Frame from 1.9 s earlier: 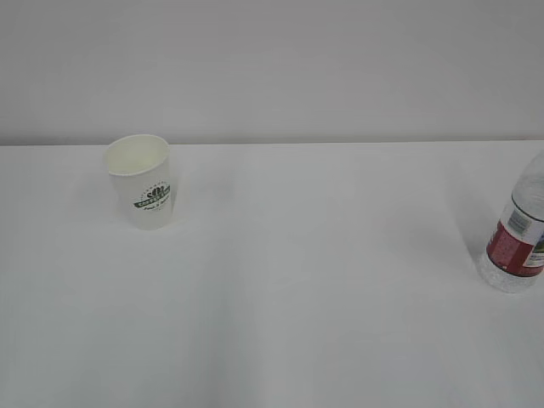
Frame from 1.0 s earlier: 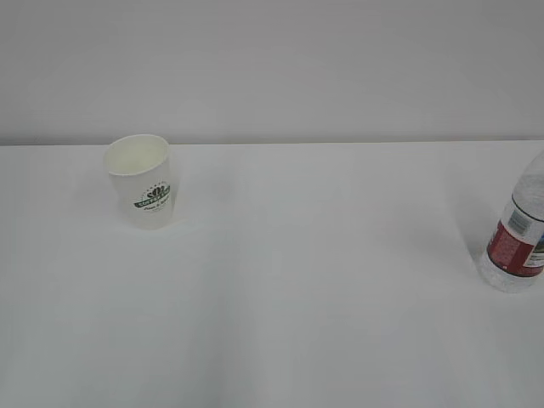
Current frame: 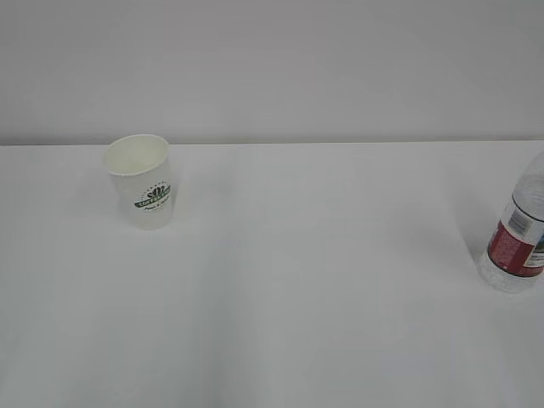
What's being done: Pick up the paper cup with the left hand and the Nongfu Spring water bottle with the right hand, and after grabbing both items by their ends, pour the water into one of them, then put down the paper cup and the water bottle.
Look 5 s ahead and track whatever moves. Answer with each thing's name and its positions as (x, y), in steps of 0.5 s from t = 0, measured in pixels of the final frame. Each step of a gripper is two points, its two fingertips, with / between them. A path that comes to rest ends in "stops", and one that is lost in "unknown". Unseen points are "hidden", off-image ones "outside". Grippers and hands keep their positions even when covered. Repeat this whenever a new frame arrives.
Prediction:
robot's left gripper: outside outside outside outside outside outside outside outside outside outside/(43, 214) (13, 258)/(59, 265)

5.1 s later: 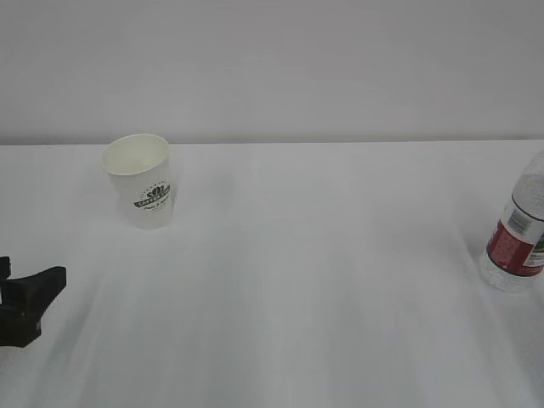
robot's left gripper: (13, 265)/(59, 272) (19, 267)/(63, 279) (24, 264)/(68, 278) (27, 265)/(70, 279) (27, 265)/(70, 279) (30, 267)/(72, 278) (38, 292)/(83, 304) (59, 279)/(103, 289) (61, 273)/(105, 283) stops
robot's right gripper: outside outside outside (541, 280)/outside outside outside outside (536, 261)/outside (534, 262)/outside (527, 284)/outside (527, 270)/outside

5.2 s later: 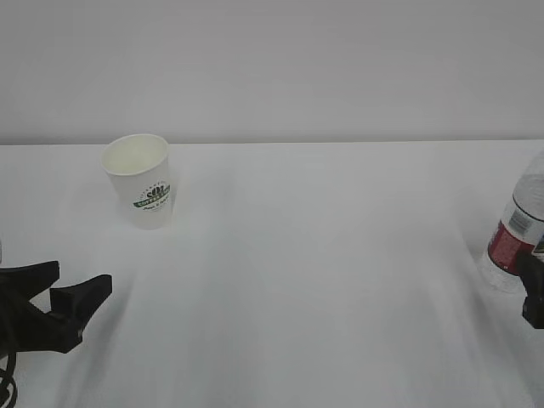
clear water bottle with red label: (525, 223) (525, 223) (525, 219) (523, 214) (519, 203) (517, 199) (517, 199) (516, 200) (518, 187) (521, 171) (518, 173)
robot's left gripper: (61, 273)/(105, 283) (61, 273)/(105, 283) (61, 273)/(105, 283) (61, 273)/(105, 283) (61, 273)/(104, 283) (61, 273)/(104, 283) (61, 273)/(104, 283) (61, 273)/(103, 283) (61, 273)/(103, 283) (60, 257)/(111, 265) (94, 231)/(142, 236)
robot's right gripper: (526, 264)/outside (522, 247)/outside (512, 236)/outside (505, 230)/outside (492, 218)/outside (483, 210)/(540, 208) (482, 201)/(533, 200) (479, 204)/(521, 201) (485, 185)/(529, 180) (486, 171)/(531, 162) (480, 180)/(524, 170)

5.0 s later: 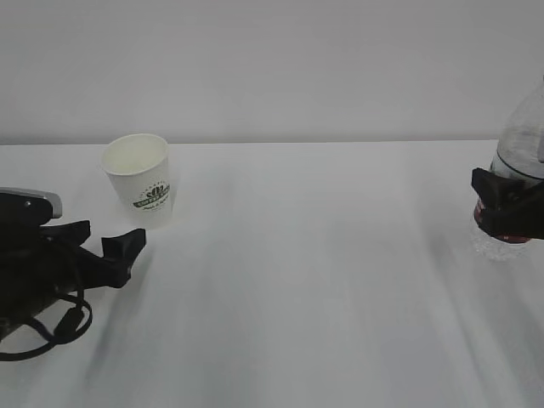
white paper cup with green logo: (141, 181) (141, 181) (141, 181) (141, 181) (141, 181) (141, 181) (139, 176) (139, 173) (145, 172) (160, 168) (184, 161)
clear water bottle with red label: (518, 173) (518, 173) (518, 173) (517, 173) (516, 173) (516, 172) (516, 172) (515, 172) (515, 172) (513, 170) (507, 166)
robot's left gripper: (92, 233)/(140, 239) (108, 211)/(154, 217) (92, 214)/(133, 223) (102, 203)/(139, 212) (105, 204)/(144, 216) (113, 205)/(152, 217) (118, 186)/(157, 197) (129, 183)/(166, 193) (137, 181)/(168, 189) (156, 177)/(180, 187) (177, 163)/(196, 180)
robot's right gripper: (480, 180)/(524, 170) (480, 181)/(524, 171) (480, 180)/(524, 171) (479, 181)/(523, 171) (478, 181)/(522, 171) (477, 181)/(521, 171) (477, 181)/(520, 171) (476, 182)/(519, 171) (475, 182)/(519, 171) (474, 182)/(517, 171) (465, 184)/(507, 171)

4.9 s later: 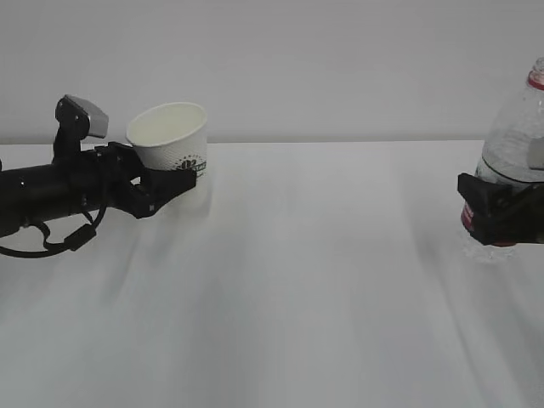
white paper cup with green logo: (171, 155) (225, 183) (280, 210) (325, 235) (351, 260) (352, 261) (352, 255) (350, 245) (348, 241) (331, 230) (331, 236)
clear water bottle with red label: (509, 167) (502, 162) (495, 157) (464, 151) (432, 144) (422, 132) (418, 131) (418, 115) (420, 110) (422, 104) (422, 102)
robot's left gripper: (170, 162)/(192, 176) (209, 181)/(223, 203) (291, 227)/(300, 262) (323, 233)/(328, 280) (346, 259)/(352, 312) (346, 259)/(352, 312) (346, 253)/(353, 304) (344, 244)/(353, 292) (342, 240)/(352, 286) (329, 233)/(338, 277) (329, 235)/(337, 281)
robot's right gripper: (466, 185)/(508, 172) (464, 179)/(506, 164) (454, 182)/(494, 163) (412, 189)/(448, 161) (381, 184)/(413, 150) (377, 173)/(406, 133) (378, 175)/(404, 129) (384, 157)/(408, 109) (391, 146)/(415, 96) (398, 139)/(422, 88) (400, 137)/(422, 85)

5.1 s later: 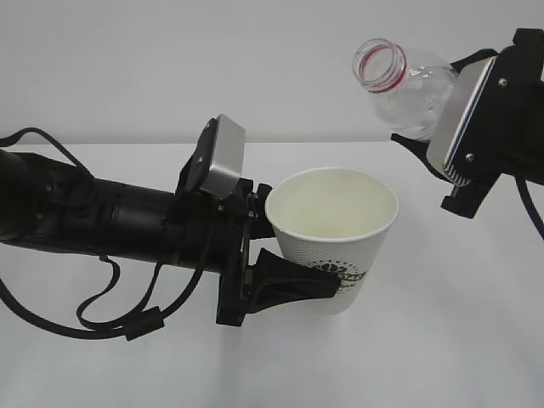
white paper cup with green logo: (332, 237) (331, 241) (326, 242) (307, 230) (319, 238) (326, 242) (326, 246) (326, 249) stops
clear water bottle with red label: (422, 102) (421, 98) (422, 92) (422, 92) (422, 89) (421, 90) (421, 93) (420, 94) (419, 92) stops
robot's left gripper: (329, 236)/(337, 281) (329, 240)/(336, 285) (326, 242)/(330, 288) (311, 230)/(315, 272) (324, 244)/(328, 289) (326, 235)/(331, 282) (326, 239)/(329, 288) (327, 246)/(329, 293) (327, 248)/(329, 294) stops
robot's right gripper: (400, 136)/(421, 83) (397, 126)/(417, 71) (402, 118)/(422, 63) (402, 117)/(422, 60) (401, 110)/(420, 53) (401, 109)/(419, 52) (402, 109)/(418, 52) (403, 108)/(417, 51) (402, 100)/(414, 41) (401, 94)/(413, 35) (400, 91)/(413, 32)

